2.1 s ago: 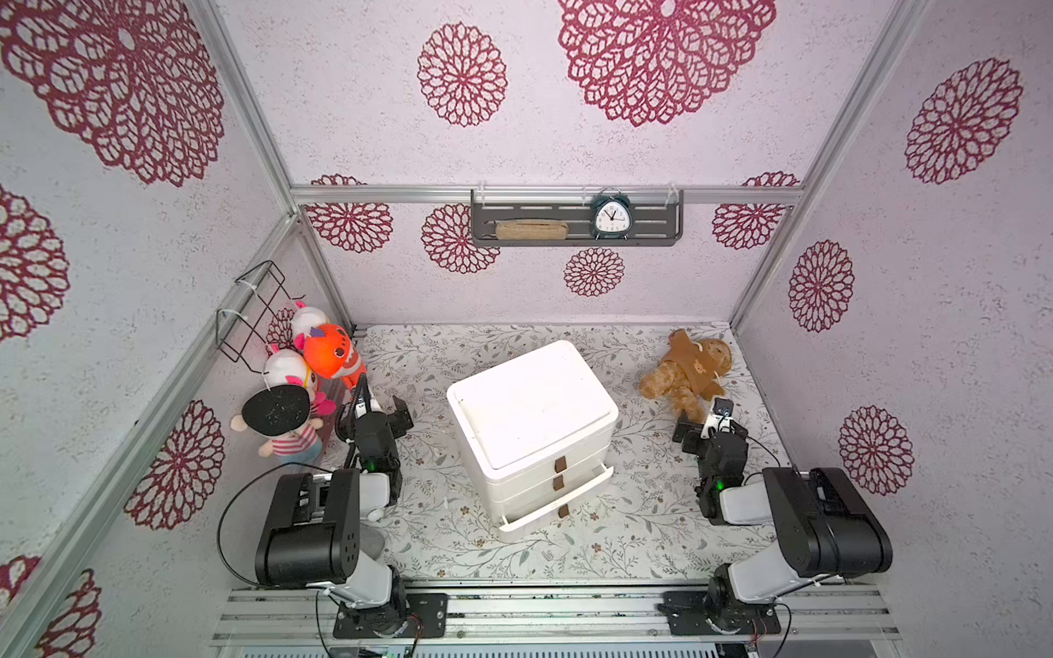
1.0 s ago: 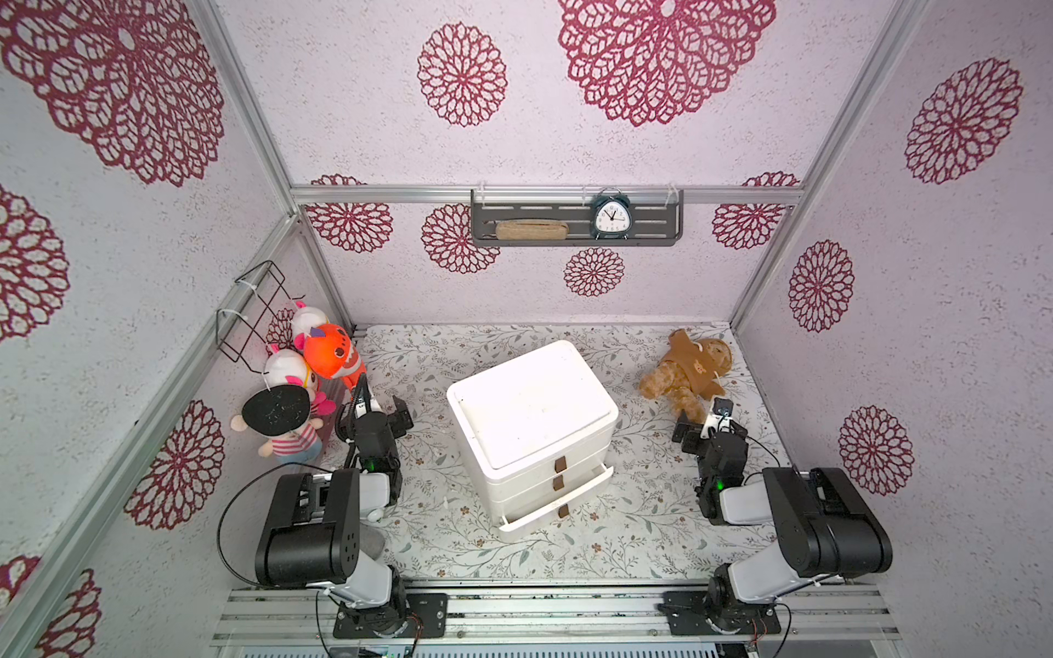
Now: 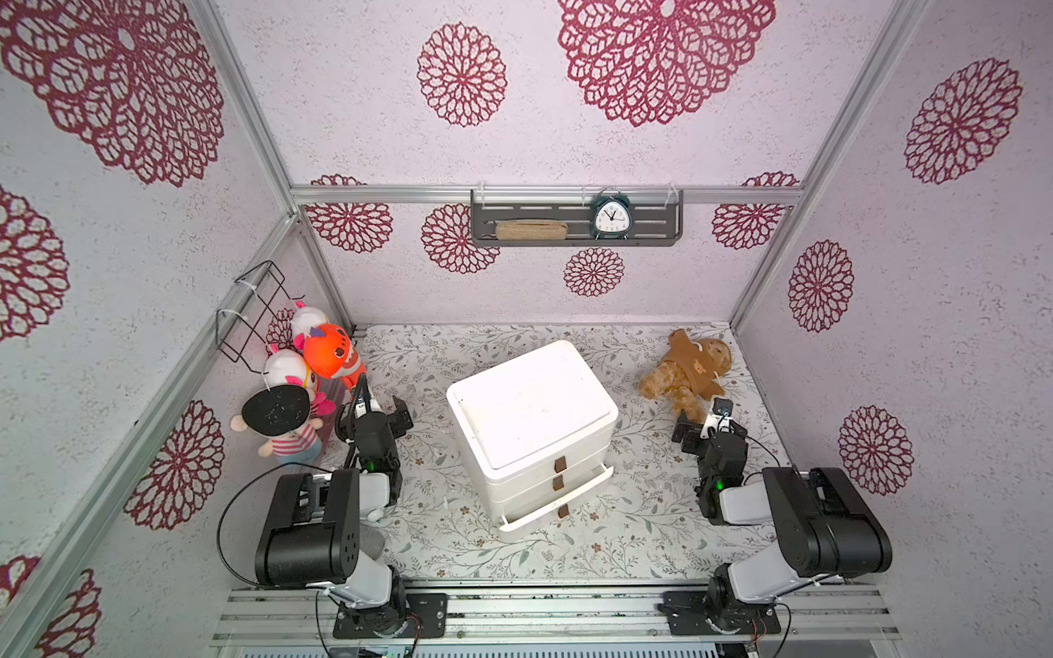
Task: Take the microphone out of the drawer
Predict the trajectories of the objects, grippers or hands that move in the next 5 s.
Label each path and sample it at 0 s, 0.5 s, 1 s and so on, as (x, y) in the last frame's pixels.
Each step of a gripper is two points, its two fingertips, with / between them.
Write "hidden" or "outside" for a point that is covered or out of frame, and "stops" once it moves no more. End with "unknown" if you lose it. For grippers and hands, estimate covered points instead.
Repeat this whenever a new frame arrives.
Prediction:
left gripper: (349, 403)/(400, 398) (349, 403)/(400, 398) (349, 403)/(400, 398) (349, 403)/(400, 398) (349, 403)/(400, 398) (349, 403)/(400, 398) (349, 403)/(400, 398) (349, 398)/(400, 393) (349, 390)/(401, 385) (352, 362)/(404, 357) (361, 337)/(412, 334)

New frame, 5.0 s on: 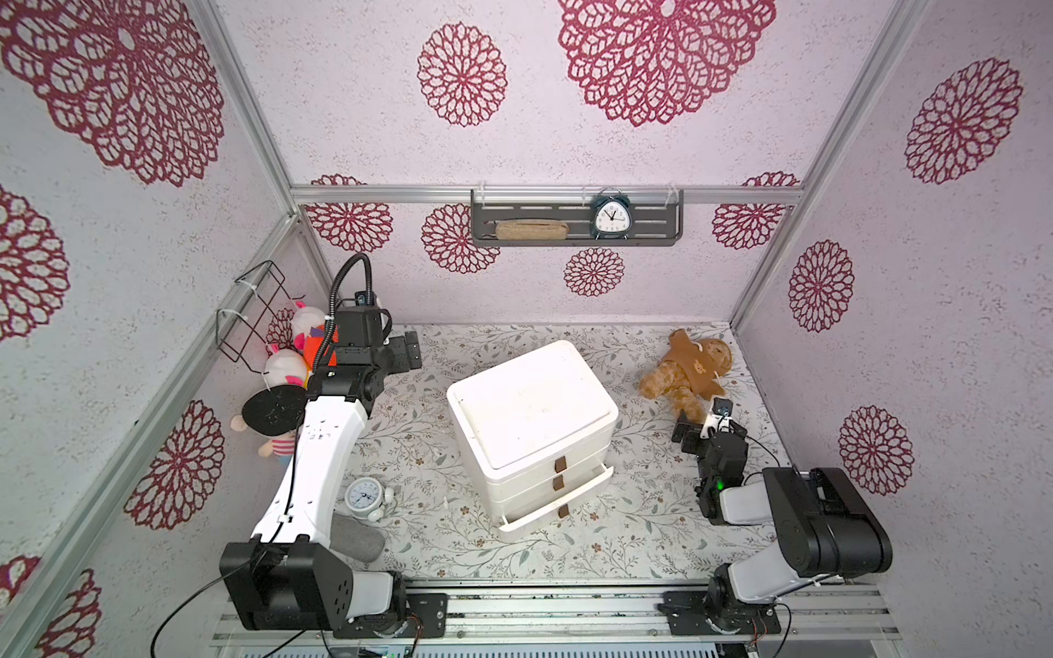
white drawer cabinet: (533, 431) (533, 431) (533, 431) (531, 431) (528, 431) (526, 431) (523, 424) (513, 403) stops
white drawer with brown tab: (543, 479) (543, 479) (543, 479) (541, 479) (539, 479) (538, 478) (536, 469) (535, 436) stops
left gripper: (362, 336)/(413, 332) (428, 334)/(451, 343) (469, 341)/(479, 353) (483, 350)/(488, 364) (492, 361)/(492, 374) (496, 367)/(494, 380) (492, 367)/(488, 379) (483, 362)/(477, 376) stops
right gripper: (683, 413)/(734, 419) (677, 395)/(728, 402) (649, 405)/(696, 405) (631, 413)/(676, 410) (617, 419)/(661, 415) (609, 419)/(652, 415) (610, 402)/(652, 401) (608, 393)/(645, 392) (590, 409)/(616, 404) (585, 435)/(602, 426) (576, 447)/(586, 441)

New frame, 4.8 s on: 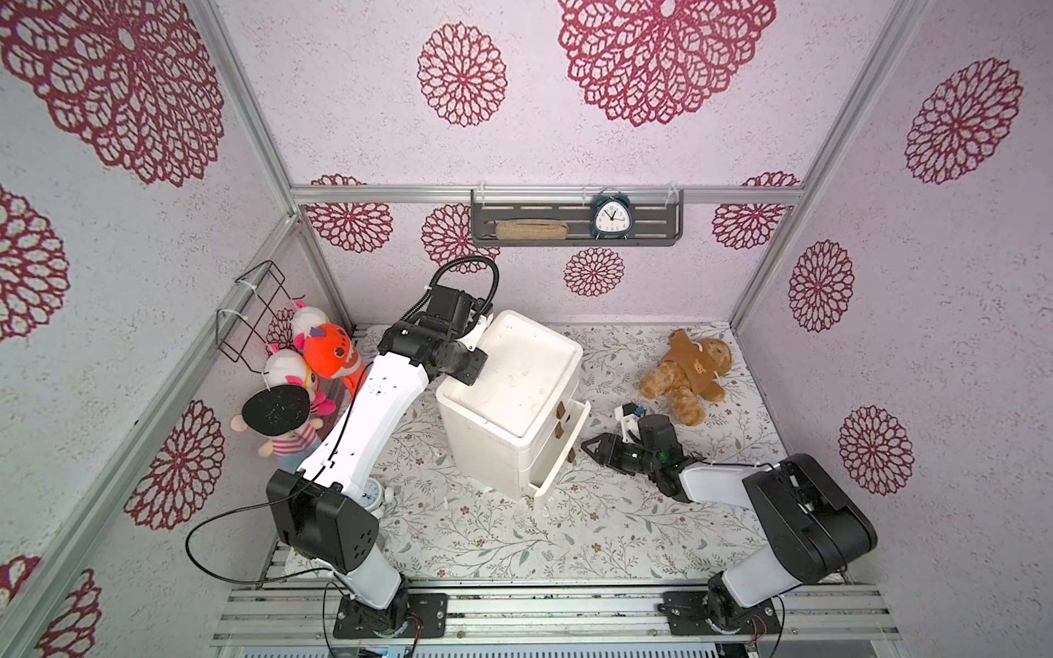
white drawer with brown tab: (533, 436) (530, 434) (520, 433) (514, 431) (513, 430) (526, 433) (551, 439) (567, 443) stops
right gripper: (581, 446)/(592, 439) (569, 449)/(576, 444) (556, 446)/(561, 441) (551, 449)/(554, 445) (551, 451)/(552, 447) (563, 453)/(565, 449) (587, 456)/(589, 453) (605, 459)/(608, 453) (607, 456)/(613, 440) (598, 441)/(601, 415) (575, 435)/(577, 406)

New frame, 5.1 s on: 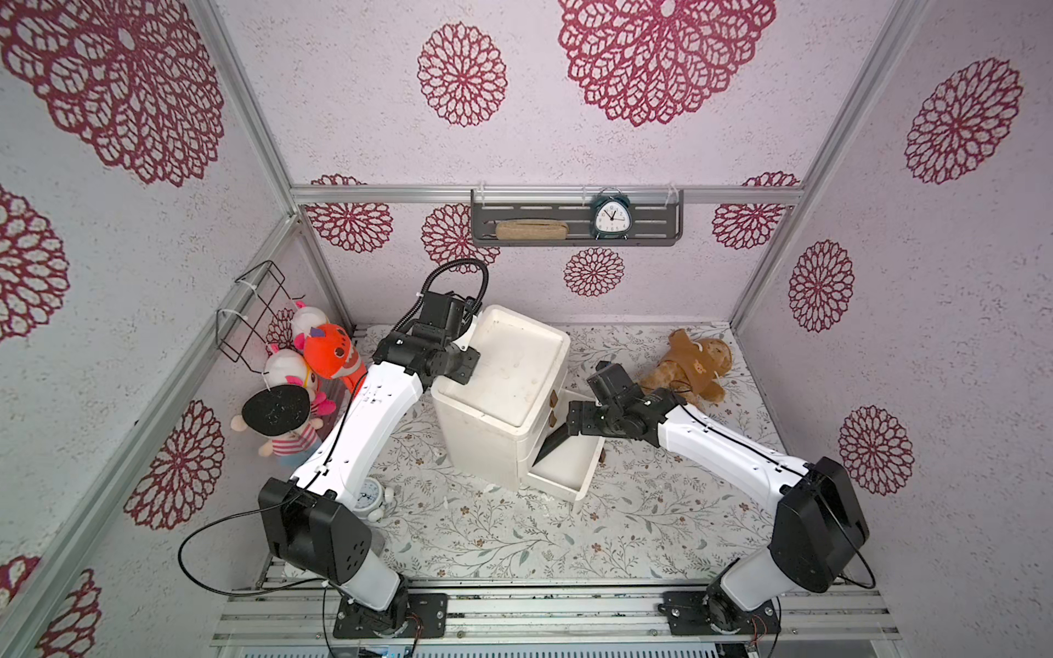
black microphone: (564, 436) (564, 436) (564, 436) (564, 436) (563, 435) (556, 436) (557, 437) (563, 438) (583, 429) (622, 408) (658, 444)
right gripper: (569, 434)/(573, 405) (564, 438)/(570, 410) (567, 439)/(560, 414) (570, 438)/(558, 416) (572, 436)/(558, 418) (570, 433)/(555, 421) (570, 432)/(556, 421) (576, 427)/(561, 417) (597, 414)/(582, 405) (638, 393)/(624, 385) (668, 421)/(652, 418)

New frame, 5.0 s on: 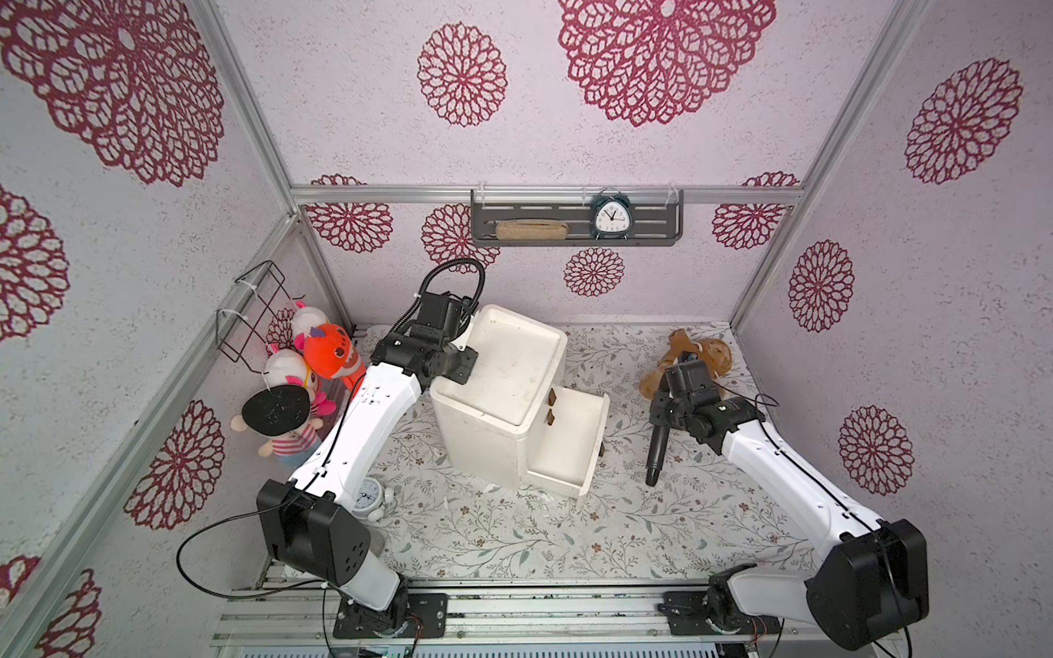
white drawer with brown tab: (564, 439) (564, 439) (564, 439) (564, 439) (564, 439) (562, 438) (553, 436) (524, 431) (507, 425) stops
black microphone: (658, 444) (665, 485) stops
right gripper: (668, 421)/(652, 418) (673, 459)/(655, 459) (670, 462)/(652, 462) (674, 459)/(643, 460) (678, 456)/(635, 457) (660, 451)/(616, 454) (638, 446)/(594, 450) (605, 442)/(564, 445) (590, 439)/(551, 441) (588, 433)/(555, 440) (588, 418)/(566, 429)

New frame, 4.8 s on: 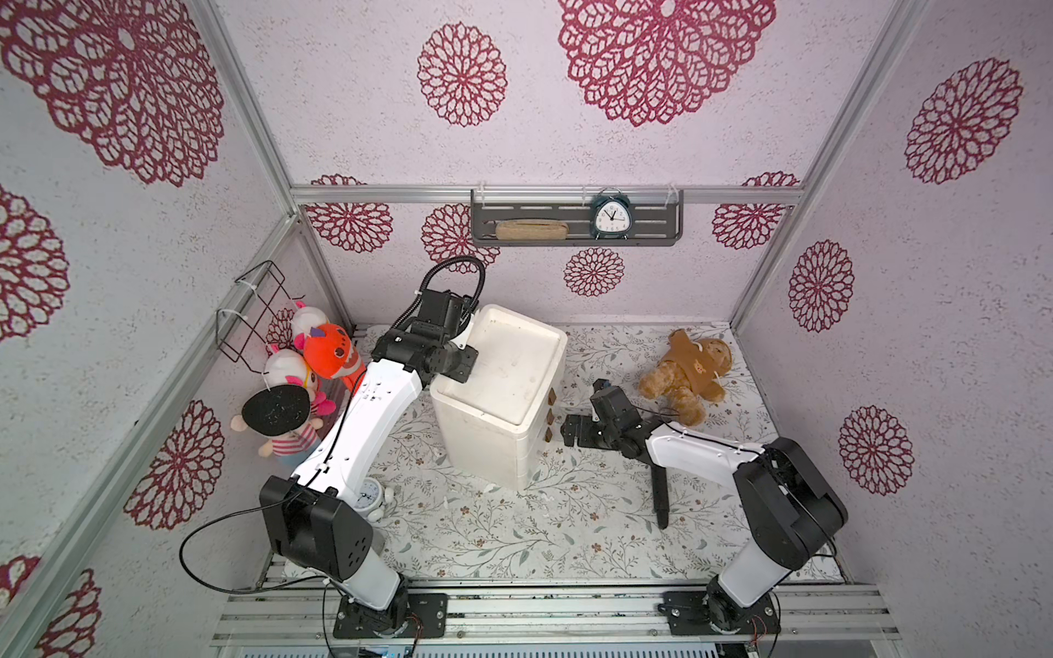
right gripper: (589, 424)/(563, 436) (587, 408)/(571, 419) (574, 408)/(559, 418) (562, 412)/(562, 423) (557, 406)/(560, 418) (552, 407)/(554, 416) (550, 410)/(552, 416) stops

